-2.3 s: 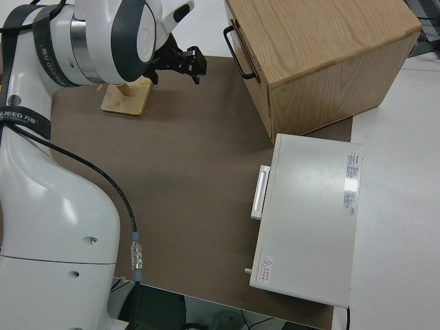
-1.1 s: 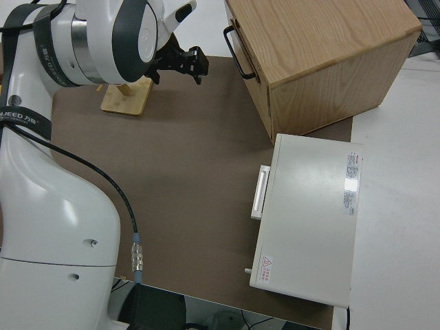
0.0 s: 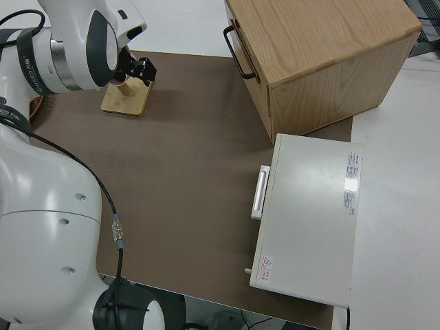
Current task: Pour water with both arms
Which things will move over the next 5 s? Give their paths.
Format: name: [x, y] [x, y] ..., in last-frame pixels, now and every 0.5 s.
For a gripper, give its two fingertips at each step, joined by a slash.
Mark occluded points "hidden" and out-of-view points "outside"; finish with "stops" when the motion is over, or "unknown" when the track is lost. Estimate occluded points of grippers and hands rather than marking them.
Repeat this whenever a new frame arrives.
pink mug: [123, 67] [123, 67] [123, 67] [123, 67] [123, 66] [123, 65] [125, 63] [127, 61] [129, 58] [135, 52] [147, 49]
robot's right gripper: [150, 82]/[116, 76] [141, 86]/[110, 82] [140, 84]/[112, 85] [142, 72]/[116, 76] [137, 66]/[119, 69] [134, 61]/[126, 63] [132, 62]/[130, 62] [132, 61]/[131, 61] [140, 55]/[138, 56] [146, 50]/[144, 50] [155, 43]/[153, 43]

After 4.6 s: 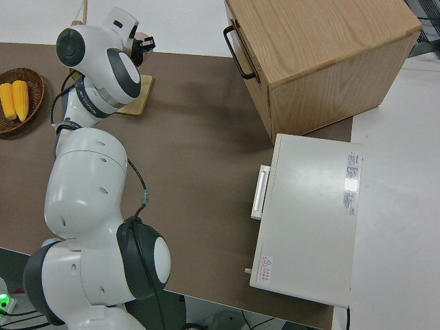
pink mug: [137, 50] [150, 49] [161, 51] [159, 76] [149, 99] [119, 115] [89, 131] [71, 140] [66, 141] stops
robot's right gripper: [147, 48]/[145, 48] [158, 41]/[156, 42] [172, 48]/[170, 48] [173, 82]/[171, 83] [156, 119]/[154, 120] [114, 140]/[112, 140] [92, 146]/[90, 145] [82, 146]/[81, 145] [71, 148]/[70, 148] [71, 151]/[65, 148] [80, 152]/[58, 143]

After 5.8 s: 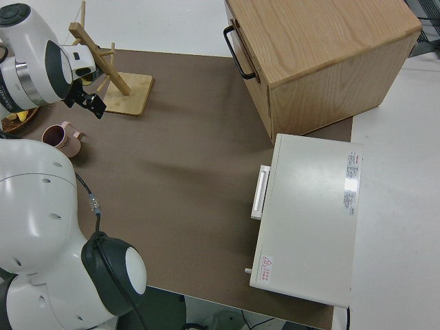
robot's left gripper: outside outside outside [11, 152]/outside [25, 157]/[12, 153] [28, 158]/[15, 155] [30, 162]/[16, 158] [34, 163]/[20, 159] [31, 164]/[17, 160] [32, 166]/[18, 162] [35, 166]/[21, 161]
robot's right gripper: [99, 117]/[72, 107] [136, 103]/[106, 97] [171, 88]/[139, 86] [188, 77]/[153, 79] [182, 82]/[145, 85] [200, 89]/[162, 90] [200, 92]/[161, 91] [191, 93]/[152, 91] stops

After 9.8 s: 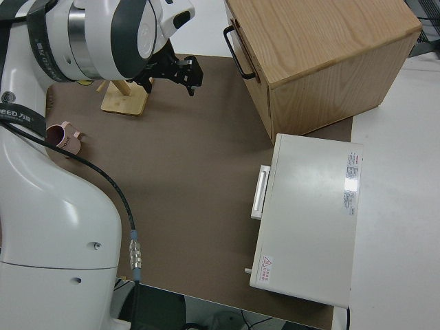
robot's left gripper: [33, 161]/[18, 159] [1, 115]/outside outside outside outside outside outside outside outside outside outside

